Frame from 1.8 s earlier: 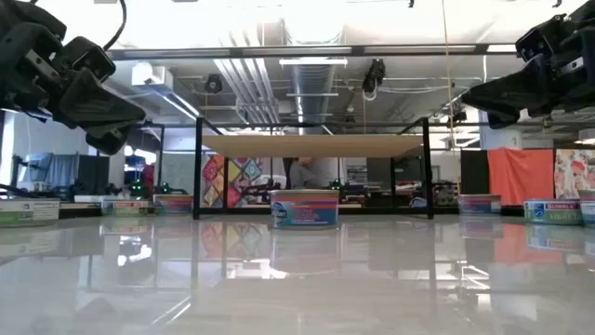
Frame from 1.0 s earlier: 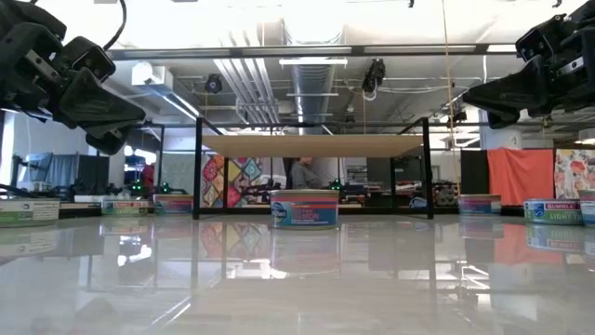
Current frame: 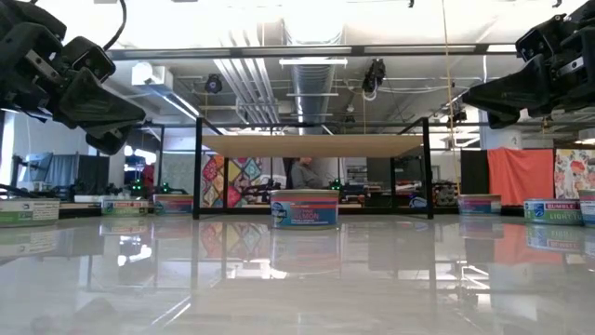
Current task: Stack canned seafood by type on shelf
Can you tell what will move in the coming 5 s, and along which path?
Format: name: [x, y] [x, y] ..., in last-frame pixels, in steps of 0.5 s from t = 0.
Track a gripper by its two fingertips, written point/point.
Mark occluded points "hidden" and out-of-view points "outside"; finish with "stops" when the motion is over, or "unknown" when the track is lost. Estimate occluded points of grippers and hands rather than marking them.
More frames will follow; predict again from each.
blue and pink salmon can: [305, 208] [305, 208] [305, 208] [305, 208] [305, 208] [305, 208] [305, 208] [308, 208] [317, 208] [335, 209] [349, 209]
robot's left gripper: [142, 117]/[142, 117] [143, 117]/[143, 116] [153, 10]/[153, 10] [192, 84]/[192, 84] [202, 115]/[205, 107] [203, 125]/[200, 99] [230, 159]/[229, 143] [262, 204]/[267, 203] [292, 224]/[304, 228] [315, 225]/[331, 230] [328, 221]/[346, 222]
robot's right gripper: [469, 108]/[464, 111] [469, 109]/[465, 111] [470, 108]/[464, 112] [469, 108]/[464, 112] [466, 111]/[462, 113] [464, 111]/[459, 115] [463, 113]/[460, 114] [463, 113]/[460, 114] [462, 103]/[458, 109] [451, 78]/[450, 86] [443, 106]/[443, 113]

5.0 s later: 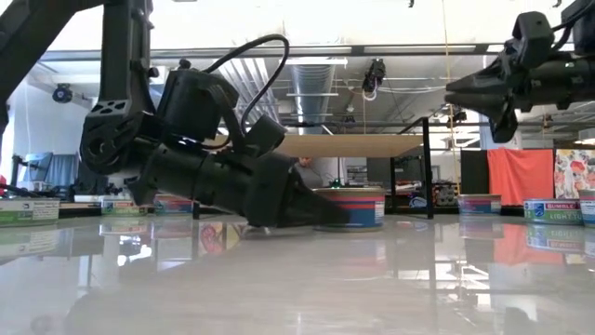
blue and pink salmon can: [349, 209] [350, 209] [351, 209] [350, 209] [349, 208] [353, 209] [356, 209] [357, 209] [357, 209] [354, 184] [349, 142]
robot's left gripper: [328, 221]/[346, 222] [327, 222]/[343, 221] [328, 222]/[344, 222] [330, 222]/[346, 223] [332, 220]/[348, 222] [337, 221]/[352, 221] [341, 223]/[357, 225] [341, 222]/[357, 224] [341, 224]/[357, 224] [356, 226]/[374, 226] [359, 224]/[374, 224]
robot's right gripper: [443, 106]/[443, 113] [436, 128]/[435, 132] [405, 184]/[406, 184] [378, 224]/[378, 224] [374, 219]/[374, 219] [377, 217]/[377, 217] [377, 217]/[377, 217] [378, 218]/[378, 218] [378, 218]/[378, 218] [374, 214]/[374, 214] [374, 200]/[374, 200]

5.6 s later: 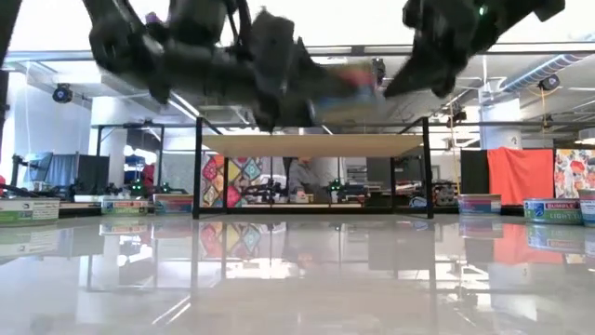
blue and pink salmon can: [343, 91] [286, 98] [272, 111] [263, 124] [264, 125] [266, 126] [266, 128] [266, 128] [264, 129] [258, 131] [253, 132]
robot's left gripper: [333, 114]/[350, 93] [270, 108]/[297, 97] [261, 123]/[289, 114] [249, 132]/[278, 130] [250, 132]/[277, 134] [247, 129]/[272, 133] [237, 117]/[257, 122] [218, 68]/[230, 61] [204, 67]/[207, 49] [193, 82]/[197, 67] [194, 89]/[200, 78]
robot's right gripper: [383, 88]/[383, 88] [329, 56]/[330, 56] [271, 74]/[271, 74] [257, 110]/[257, 110] [259, 115]/[259, 115] [267, 126]/[267, 126] [266, 122]/[266, 122] [292, 86]/[292, 86] [277, 121]/[277, 121] [267, 135]/[267, 135] [274, 136]/[274, 136]

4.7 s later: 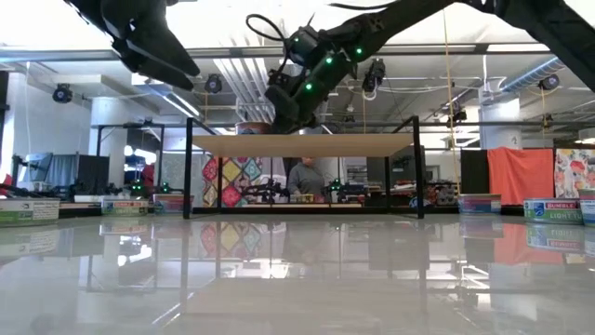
blue and pink salmon can: [593, 207] [593, 207] [593, 207] [593, 207] [593, 207] [592, 207] [588, 207] [522, 209] [457, 212] [425, 213] [415, 213]
robot's left gripper: [193, 88]/[198, 75] [195, 92]/[202, 85] [195, 93]/[201, 87] [212, 92]/[221, 84] [257, 80]/[276, 69] [278, 85]/[299, 68] [264, 63]/[274, 35] [239, 59]/outside [182, 135]/[165, 70] [139, 246]/[96, 210] [209, 237]/[184, 254]
robot's right gripper: [268, 140]/[269, 140] [271, 131]/[271, 132] [284, 122]/[284, 122] [350, 51]/[350, 51] [548, 127]/[549, 127] outside outside [541, 135]/[541, 134] [555, 207]/[555, 207] [464, 157]/[464, 157] [517, 189]/[517, 189]

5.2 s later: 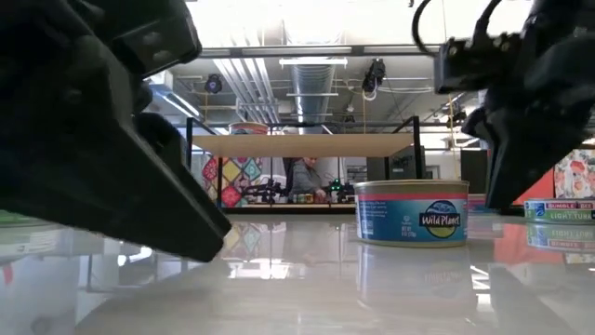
blue and pink salmon can: [411, 213] [389, 213] [371, 213] [370, 213] [345, 212] [324, 212] [329, 213] [300, 175] [262, 127] [232, 94] [236, 117]
robot's left gripper: [229, 226]/[221, 241] [246, 230]/[243, 250] [252, 238]/[257, 249] [265, 230]/[274, 241] [303, 197]/[323, 202] [314, 210]/[337, 218] [320, 209]/[344, 217] [284, 132]/[288, 118] [238, 49]/[242, 33] [232, 98]/[235, 88] [238, 128]/[238, 120]
robot's right gripper: [497, 209]/[497, 209] [456, 222]/[456, 222] [430, 203]/[429, 203] [433, 205]/[432, 204] [392, 221]/[392, 221] [376, 216]/[376, 216] [377, 213]/[377, 213] [407, 159]/[407, 158] [378, 109]/[377, 109] [349, 111]/[349, 111] [257, 42]/[257, 42]

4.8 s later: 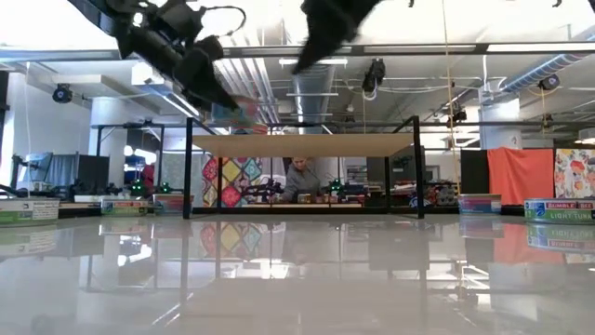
blue and pink salmon can: [234, 112] [238, 122] [237, 124] [236, 124] [238, 125] stops
robot's left gripper: [236, 118]/[236, 109] [237, 130]/[238, 123] [235, 132]/[237, 127] [231, 129]/[233, 124] [227, 121]/[230, 115] [220, 91]/[223, 77] [195, 95]/[193, 77] [119, 136]/[117, 114] [116, 132]/[122, 134] [155, 96]/[176, 95] [166, 100]/[180, 94]
robot's right gripper: [290, 68]/[290, 68] [243, 71]/[243, 71] [233, 114]/[233, 115] [235, 128]/[235, 128] [238, 129]/[238, 129] [241, 124]/[241, 124] [240, 121]/[240, 121] [244, 58]/[244, 59] [282, 16]/[282, 16] outside outside

